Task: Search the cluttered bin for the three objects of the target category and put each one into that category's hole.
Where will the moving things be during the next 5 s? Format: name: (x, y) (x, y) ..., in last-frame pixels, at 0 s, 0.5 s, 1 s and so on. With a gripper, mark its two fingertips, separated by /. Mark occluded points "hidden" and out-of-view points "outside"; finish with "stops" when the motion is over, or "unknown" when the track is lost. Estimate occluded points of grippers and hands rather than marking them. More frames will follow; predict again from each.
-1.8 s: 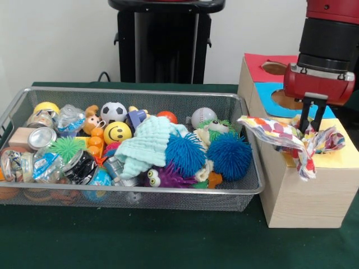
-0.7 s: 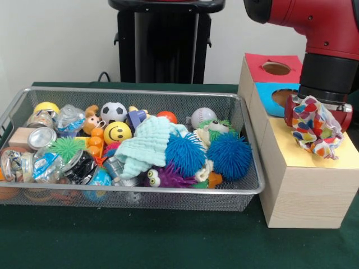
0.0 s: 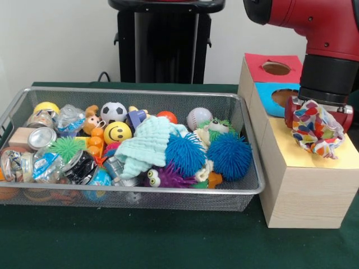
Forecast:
multicolored polka-dot paper: (316, 132) (316, 133) (317, 137) (317, 138) (317, 138) (316, 137) (320, 130) (326, 135) (328, 142) stops
gripper: (304, 168)/(304, 168) (304, 169)/(304, 169) (312, 173)/(298, 170) (312, 176)/(294, 173) (312, 176)/(294, 173) (311, 175)/(294, 172) (312, 169)/(295, 166) (319, 143)/(300, 140) (319, 123)/(296, 120) (315, 116)/(293, 113) (330, 79)/(307, 77)

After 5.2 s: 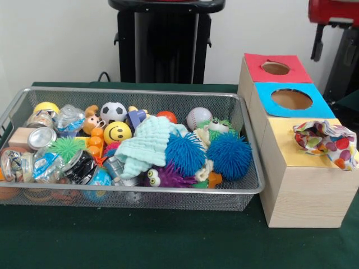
gripper: (339, 64)/(315, 61) (352, 59)/(326, 57) (341, 75)/(313, 72) (322, 98)/(295, 95) (317, 117)/(290, 113) (332, 107)/(303, 103) outside/(333, 75) outside/(350, 75) (349, 116)/(316, 112) (330, 137)/(299, 132) (329, 138)/(298, 133)

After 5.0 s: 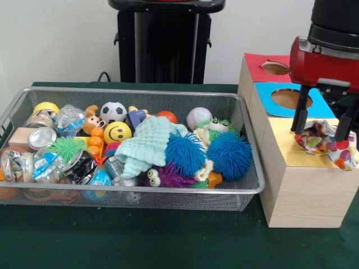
multicolored polka-dot paper: (328, 142) (328, 142) (329, 142) (329, 142) (329, 142) (329, 141) (329, 141) (327, 140) (316, 132) (323, 129) (328, 125)
gripper: (329, 138)/(298, 133) (334, 137)/(303, 132) (347, 138)/(317, 133) (348, 146)/(318, 142) (347, 147)/(317, 143) (337, 146)/(327, 144) (332, 145)/(332, 145) (319, 145)/(319, 145) (280, 145)/(280, 145) (273, 141)/(273, 141) (309, 135)/(309, 135)

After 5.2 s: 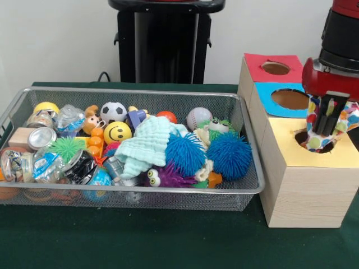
gripper: (318, 133)/(318, 133) (309, 136)/(309, 136) (287, 152)/(287, 152) (288, 153)/(288, 153) (287, 150)/(287, 150) (285, 128)/(285, 128) (306, 49)/(306, 49) (322, 9)/(322, 9) (337, 33)/(337, 33) (334, 58)/(334, 58) (330, 65)/(330, 65)

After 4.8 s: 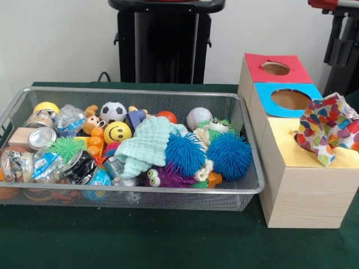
multicolored polka-dot paper: (328, 127) (328, 127) (328, 127) (327, 129) (326, 131) (326, 132) (326, 137) (315, 139) (319, 137) (328, 135) (323, 139)
gripper: (331, 63)/(331, 63) (332, 68)/(332, 68) (331, 87)/(331, 87) (326, 100)/(326, 100) (326, 107)/(326, 107) (324, 110)/(324, 110) (310, 122)/(310, 122) (292, 136)/(292, 136) (297, 139)/(297, 139) (323, 130)/(323, 130) (315, 138)/(315, 138)

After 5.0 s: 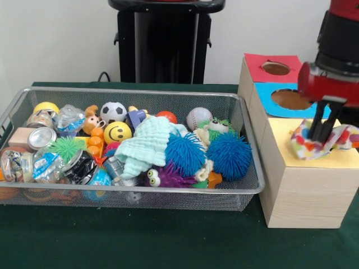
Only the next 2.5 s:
gripper: (314, 140)/(314, 140) (304, 152)/(304, 152) (304, 152)/(304, 152) (305, 152)/(305, 152) (306, 150)/(306, 150) (305, 147)/(305, 147)

